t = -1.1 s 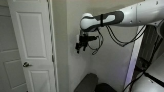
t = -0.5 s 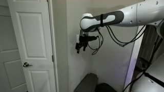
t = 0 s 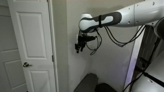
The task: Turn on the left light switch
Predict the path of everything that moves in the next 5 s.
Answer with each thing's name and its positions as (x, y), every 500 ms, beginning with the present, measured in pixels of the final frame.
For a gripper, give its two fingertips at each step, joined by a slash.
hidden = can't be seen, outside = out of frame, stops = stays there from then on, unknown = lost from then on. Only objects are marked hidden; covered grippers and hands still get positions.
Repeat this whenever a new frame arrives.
black robot gripper: (78, 53)/(81, 51) (79, 49)/(82, 48) (80, 45)/(82, 44) (81, 41)/(81, 41) (80, 38)/(81, 38) (80, 37)/(81, 37) (79, 37)/(80, 37) (79, 38)/(80, 38) (79, 39)/(80, 38) (80, 41)/(81, 40) (81, 43)/(82, 43)

